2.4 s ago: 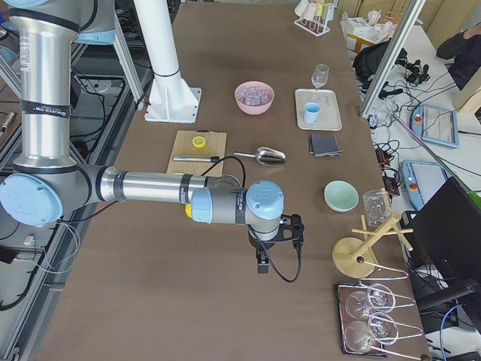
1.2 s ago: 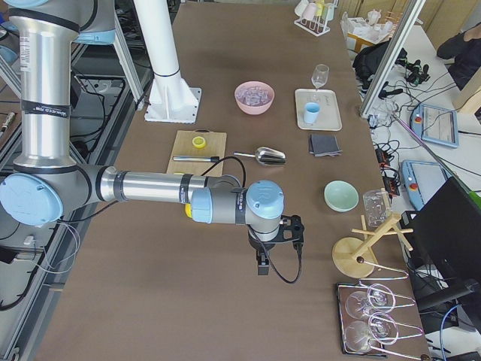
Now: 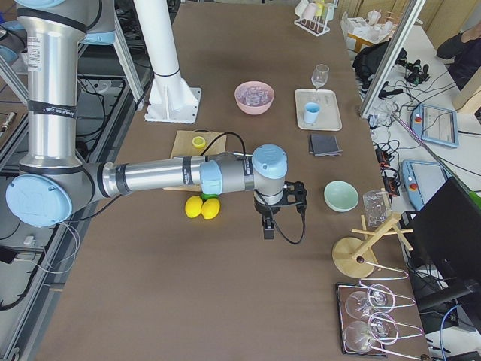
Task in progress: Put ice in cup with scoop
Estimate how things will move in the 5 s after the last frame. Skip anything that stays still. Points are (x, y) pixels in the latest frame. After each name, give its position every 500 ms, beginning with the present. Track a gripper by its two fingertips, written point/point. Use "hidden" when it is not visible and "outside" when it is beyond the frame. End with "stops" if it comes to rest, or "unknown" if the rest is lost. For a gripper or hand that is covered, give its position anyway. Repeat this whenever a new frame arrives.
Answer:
robot's left gripper: (270, 4)/(263, 6) (273, 18)/(262, 19) (275, 25)/(264, 26) (276, 32)/(264, 33) (278, 35)/(266, 37) (277, 48)/(264, 50) (273, 59)/(259, 60) (271, 62)/(256, 63) (268, 67)/(254, 68) (266, 70)/(251, 71) (259, 77)/(244, 79)
robot's right gripper: (266, 210)/(268, 235) (264, 170)/(264, 191) (262, 145)/(262, 163) (253, 137)/(253, 154) (246, 140)/(246, 155) (243, 144)/(243, 159) (241, 147)/(242, 161) (241, 148)/(241, 162) (240, 152)/(240, 160) stops

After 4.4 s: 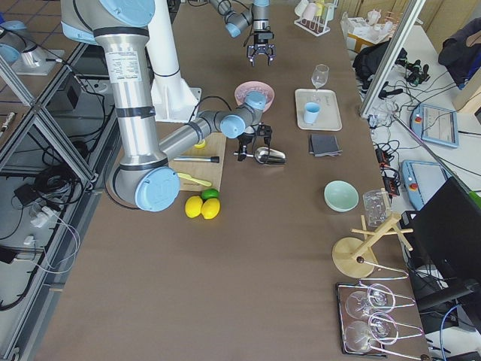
metal ice scoop: (265, 156) (266, 153) (266, 151) (267, 148) (277, 142) (276, 133) (272, 122) (268, 111) (254, 94) (243, 85) (237, 87)
robot's left gripper: (267, 69)/(252, 69) (260, 77)/(245, 79) (261, 80)/(246, 83) (263, 82)/(248, 85) stops
robot's right gripper: (240, 152)/(239, 160) (239, 153)/(239, 160) (239, 153)/(239, 158) (241, 147)/(241, 150) (250, 146)/(251, 149) (248, 149)/(250, 152) (245, 152)/(248, 156) (248, 121)/(252, 123) (235, 89)/(238, 92) (225, 83)/(227, 86) (217, 81)/(219, 84)

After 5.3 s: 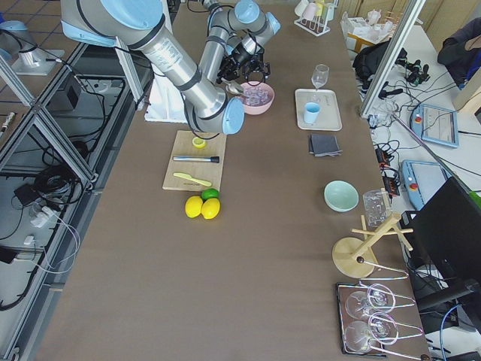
metal ice scoop: (233, 87) (234, 88) (235, 88) (236, 89) (238, 90) (243, 94) (246, 96) (248, 98) stops
robot's right gripper: (215, 80)/(217, 83) (218, 79)/(220, 81) (219, 81)/(221, 84) (218, 81)/(220, 84) (218, 84)/(220, 86) (223, 89)/(225, 91) (227, 93)/(229, 96) (227, 100)/(229, 103) (225, 103)/(228, 106) (228, 102)/(231, 105) (230, 106)/(233, 108)

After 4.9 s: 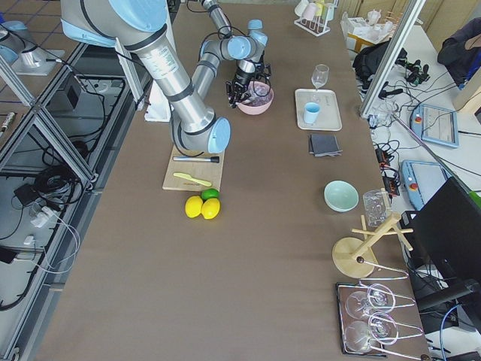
metal ice scoop: (252, 99) (252, 97) (252, 96) (253, 95) (257, 91) (262, 87) (266, 85) (272, 92) (277, 99) (284, 97) (290, 95)
robot's left gripper: (264, 87)/(248, 88) (264, 87)/(248, 88) (264, 87)/(248, 88) (264, 87)/(248, 88) (263, 86)/(248, 87) (264, 85)/(248, 86) (265, 84)/(249, 86) (263, 79)/(248, 80) (263, 66)/(248, 68) (266, 53)/(252, 55) (268, 34)/(255, 35)
robot's right gripper: (230, 106)/(233, 108) (232, 108)/(235, 110) (232, 108)/(236, 110) (232, 105)/(235, 107) (231, 104)/(235, 106) (234, 100)/(238, 102) (244, 104)/(247, 107) (245, 108)/(246, 111) (249, 107)/(250, 110) (261, 99)/(262, 102) (266, 93)/(266, 96)

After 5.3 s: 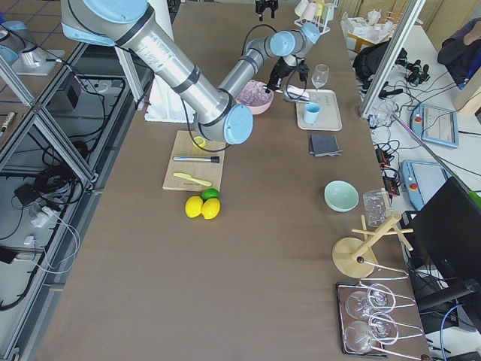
metal ice scoop: (294, 94) (294, 93) (295, 92) (295, 91) (295, 90) (295, 89) (295, 90) (294, 90) (291, 91) (279, 102) (273, 117)
robot's left gripper: (271, 21)/(260, 24) (268, 8)/(262, 12) (269, 2)/(264, 7) (269, 1)/(263, 6) (267, 1)/(261, 6) stops
robot's right gripper: (266, 89)/(266, 92) (268, 84)/(268, 87) (270, 83)/(269, 86) (271, 79)/(270, 82) (270, 78)/(269, 80) (270, 78)/(269, 81) (269, 78)/(269, 81) (269, 79)/(268, 82) (267, 80)/(266, 83) (254, 93)/(254, 97) (238, 115)/(239, 118)

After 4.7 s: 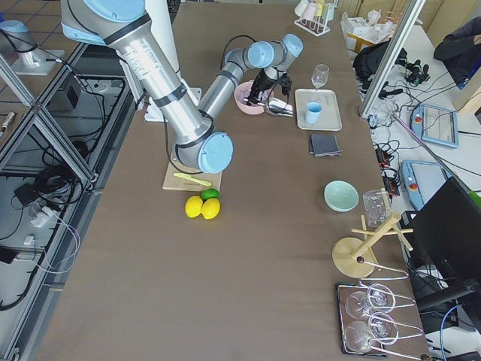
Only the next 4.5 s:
metal ice scoop: (275, 106) (272, 122) (268, 138) (265, 153) (263, 154) stops
robot's right gripper: (248, 100)/(248, 104) (237, 121)/(237, 124) (238, 142)/(238, 146) (238, 153)/(238, 157) (234, 154)/(234, 157) (233, 154)/(233, 157) (233, 153)/(233, 157) (234, 147)/(234, 159) stops

